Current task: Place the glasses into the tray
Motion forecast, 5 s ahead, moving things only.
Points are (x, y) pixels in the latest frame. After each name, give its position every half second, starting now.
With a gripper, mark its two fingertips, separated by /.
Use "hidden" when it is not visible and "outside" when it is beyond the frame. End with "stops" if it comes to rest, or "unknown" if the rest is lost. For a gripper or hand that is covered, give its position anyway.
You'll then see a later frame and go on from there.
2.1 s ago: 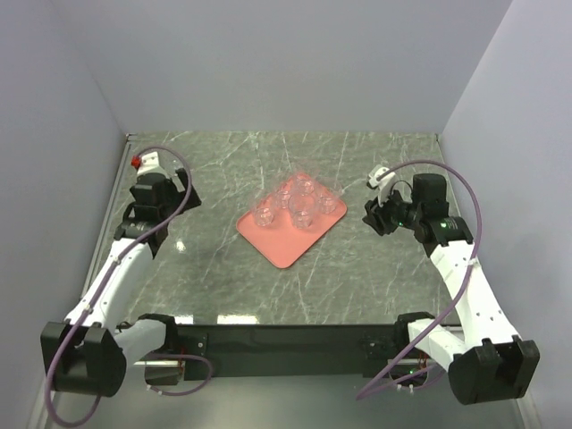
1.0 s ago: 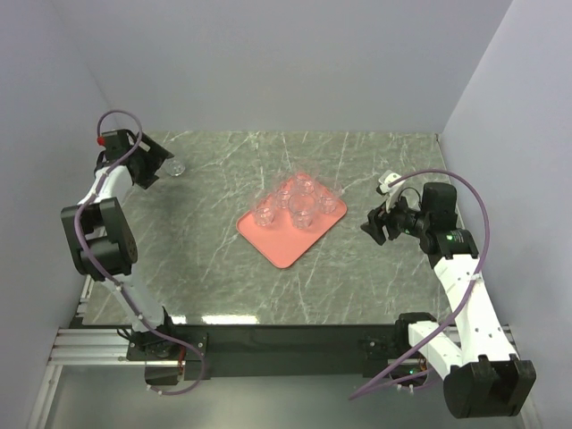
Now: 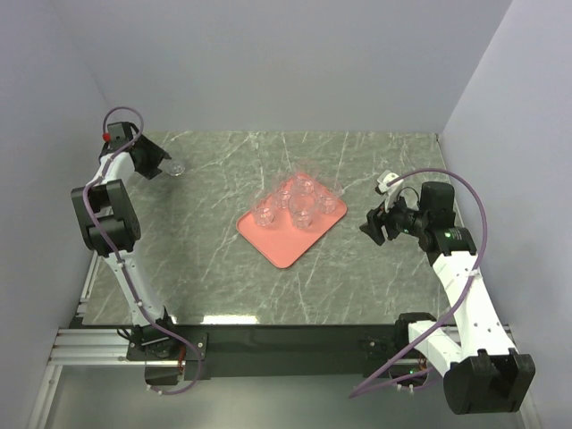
clear glass tumbler: (172, 164) (180, 164) (188, 174) (210, 194) (236, 216) (268, 235) (283, 230) stops
robot's left gripper: (162, 170)/(170, 158) (166, 166)/(166, 165) (171, 178)/(172, 178) (186, 196)/(186, 196) (224, 222)/(224, 222) (251, 238)/(252, 238) (267, 232)/(268, 232) (273, 228)/(273, 227) (271, 224)/(280, 223) (261, 212)/(282, 211) (187, 199)/(222, 197)
robot's right gripper: (361, 226)/(375, 211) (360, 227)/(374, 211) (363, 225)/(378, 210) (366, 225)/(380, 210) (366, 225)/(381, 210) (367, 226)/(381, 211) (367, 226)/(382, 211) (368, 225)/(383, 211) (370, 225)/(385, 211) (374, 223)/(390, 210) (394, 216)/(413, 209)

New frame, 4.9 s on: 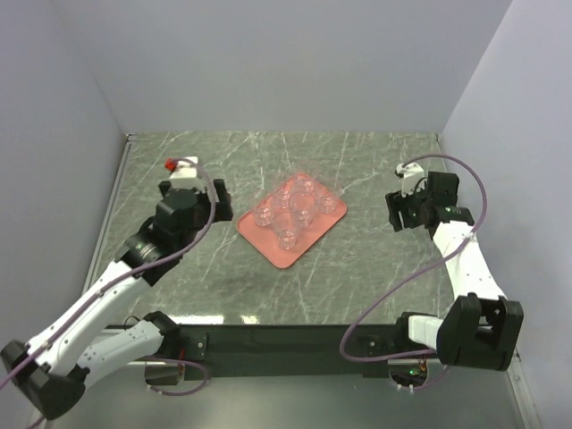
clear glass tumbler: hidden (430, 209) (430, 209) (429, 216) (412, 230) (367, 242) (327, 252) (302, 254) (301, 245) (295, 244) (286, 256)
robot's left gripper: (195, 197)/(229, 196) (171, 210)/(206, 207) (170, 209)/(205, 206) (169, 209)/(205, 205) (169, 209)/(204, 205) stops
robot's right gripper: (390, 219)/(410, 212) (414, 194)/(430, 191) (418, 204)/(429, 203) (422, 207)/(422, 207) (405, 221)/(405, 221) (363, 234)/(363, 234) (324, 256)/(324, 256) (301, 258)/(301, 258) (297, 247)/(297, 247) (294, 245)/(294, 245) (283, 265)/(283, 265)

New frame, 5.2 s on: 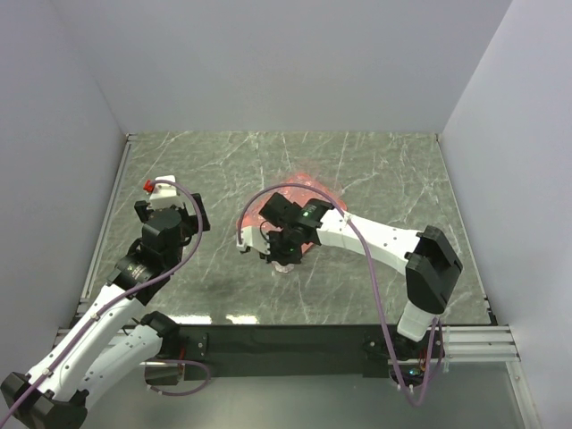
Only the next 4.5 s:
clear glass tumbler: (283, 259) (272, 254) (251, 246) (255, 238) (263, 234) stops
robot's left gripper: (165, 210)/(200, 205) (165, 210)/(200, 205) (143, 216)/(178, 205) (136, 213)/(172, 200) (136, 213)/(172, 200) (136, 213)/(172, 200) (140, 212)/(175, 200) (148, 210)/(184, 201) (154, 209)/(189, 202) (157, 210)/(192, 203)
robot's right gripper: (282, 263)/(282, 263) (264, 261)/(264, 261) (243, 251)/(243, 251) (256, 239)/(256, 239) (260, 242)/(260, 242) (258, 240)/(259, 232) (281, 211)/(285, 198) (362, 204)/(389, 186) (407, 205)/(439, 210) (430, 195)/(461, 208)

